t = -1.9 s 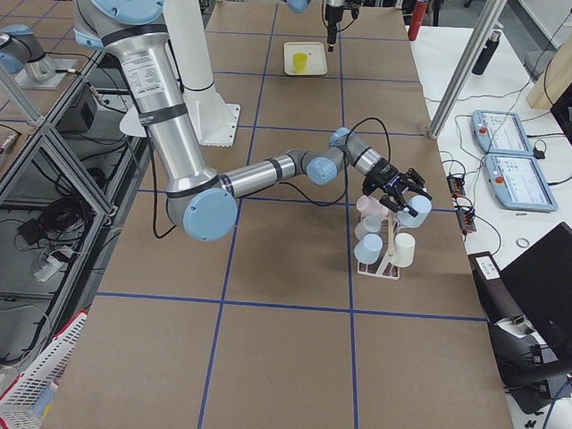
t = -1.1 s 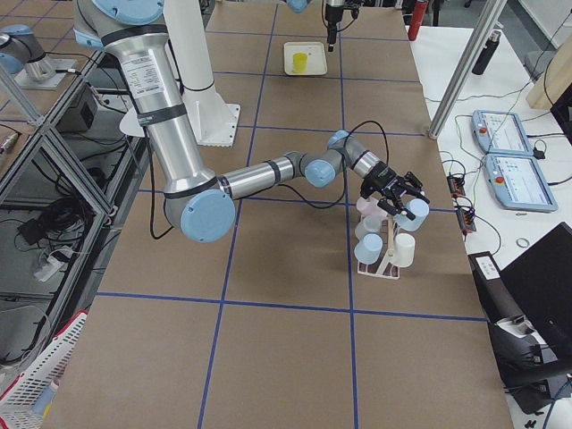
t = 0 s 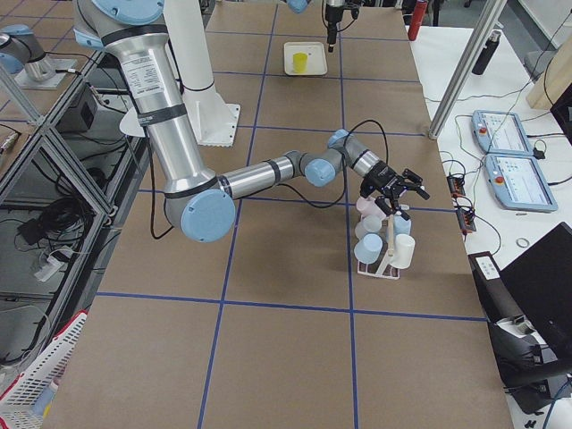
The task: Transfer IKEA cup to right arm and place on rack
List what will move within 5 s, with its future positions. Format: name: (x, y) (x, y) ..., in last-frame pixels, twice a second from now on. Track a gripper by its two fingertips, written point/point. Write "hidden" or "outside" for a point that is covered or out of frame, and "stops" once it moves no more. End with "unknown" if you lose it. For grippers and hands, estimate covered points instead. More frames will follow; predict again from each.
yellow cup: (299, 63) (299, 63) (299, 63) (299, 63) (299, 63) (299, 63) (299, 63) (298, 63) (298, 58) (302, 48) (313, 41)
robot's left gripper: (329, 43)/(330, 52) (329, 43)/(330, 51) (331, 40)/(331, 48) (323, 30)/(320, 41) (312, 35)/(309, 45) (302, 47)/(300, 56) (300, 48)/(298, 57) (299, 53)/(298, 56) (297, 52)/(296, 52) (300, 39)/(300, 39) (312, 35)/(312, 35)
robot's right gripper: (410, 218)/(427, 199) (409, 209)/(429, 188) (393, 191)/(418, 176) (375, 160)/(398, 158) (360, 141)/(379, 149) (353, 135)/(371, 145) (351, 135)/(369, 144) (350, 135)/(368, 144) (348, 134)/(366, 144) (348, 126)/(365, 135) (346, 112)/(364, 118)

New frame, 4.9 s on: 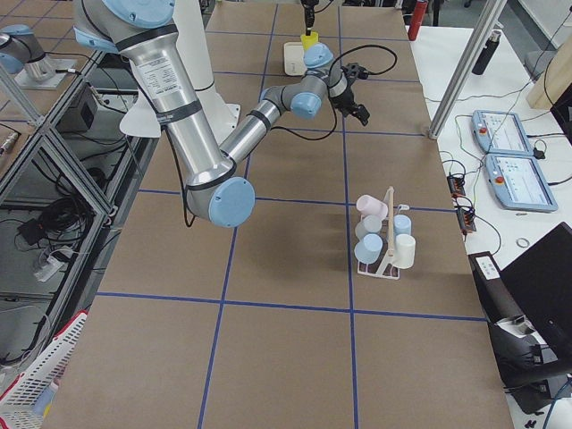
yellow cup: (309, 42) (322, 39) (330, 40) (336, 42) (340, 44) (337, 47) (334, 49) (332, 51) (332, 52) (332, 54) (333, 58)
robot's left gripper: (308, 35)/(308, 35) (318, 34)/(318, 34) (326, 34)/(326, 34) (331, 34)/(331, 34) (333, 38)/(333, 38) (329, 42)/(329, 42) (326, 45)/(326, 45) (325, 46)/(325, 46) (324, 46)/(325, 46) (324, 46)/(325, 46) (319, 44)/(329, 41)
robot's right gripper: (347, 116)/(365, 124) (341, 96)/(358, 102) (331, 79)/(349, 84) (321, 71)/(339, 74) (320, 67)/(338, 70) (321, 65)/(338, 68) (321, 64)/(338, 66) (321, 64)/(338, 66) (321, 64)/(338, 65) (322, 64)/(336, 66) (322, 65)/(333, 66)

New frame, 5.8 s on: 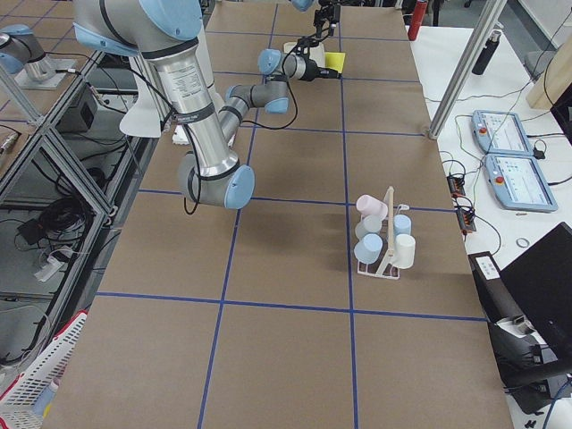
yellow cup: (334, 63) (348, 76) (362, 89) (376, 101) (389, 112) (401, 129) (410, 146) (415, 161) (417, 174) (415, 183) (412, 193)
robot's left gripper: (320, 39)/(330, 37) (325, 41)/(332, 40) (331, 39)/(335, 42) (335, 33)/(335, 41) stops
robot's right gripper: (328, 76)/(339, 77) (339, 93)/(350, 93) (353, 102)/(365, 99) (365, 114)/(379, 106) (385, 126)/(401, 112) (402, 137)/(416, 122) (412, 150)/(425, 136) (417, 164)/(431, 152) (422, 180)/(435, 167) (422, 191)/(434, 178) (415, 197)/(427, 184)

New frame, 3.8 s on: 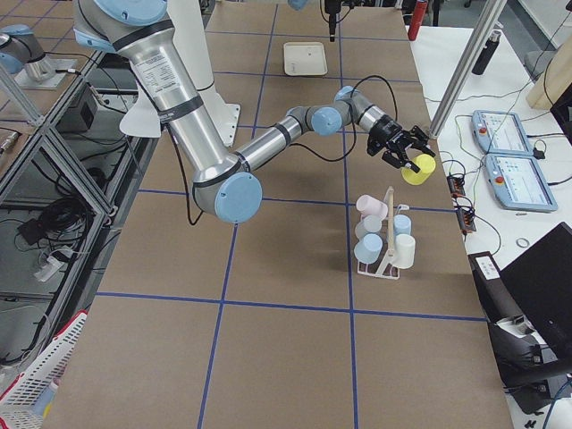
yellow cup: (418, 169) (416, 179) (414, 188) (411, 198) (409, 204) (406, 209) stops
robot's left gripper: (333, 33)/(332, 41) (333, 34)/(332, 41) (333, 34)/(332, 42) (333, 34)/(332, 42) (333, 34)/(332, 42) (333, 35)/(332, 42) (333, 34)/(332, 42) (335, 31)/(334, 39) (341, 11)/(337, 20) outside/(332, 0) outside
robot's right gripper: (420, 171)/(433, 158) (424, 187)/(436, 174) (418, 193)/(431, 181) (412, 199)/(424, 187) (411, 199)/(423, 187) (407, 200)/(422, 184) (406, 195)/(423, 177) (401, 189)/(424, 170) (389, 175)/(413, 167) (388, 158)/(409, 165) (385, 153)/(403, 166)

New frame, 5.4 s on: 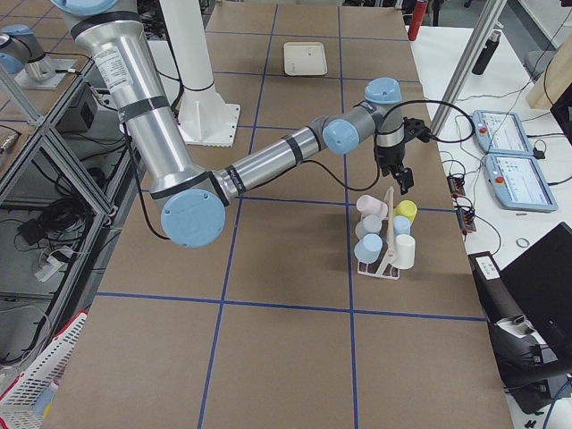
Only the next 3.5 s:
robot's right gripper: (386, 177)/(403, 193) (363, 244)/(377, 270) (317, 287)/(322, 319) (316, 282)/(318, 314) stops

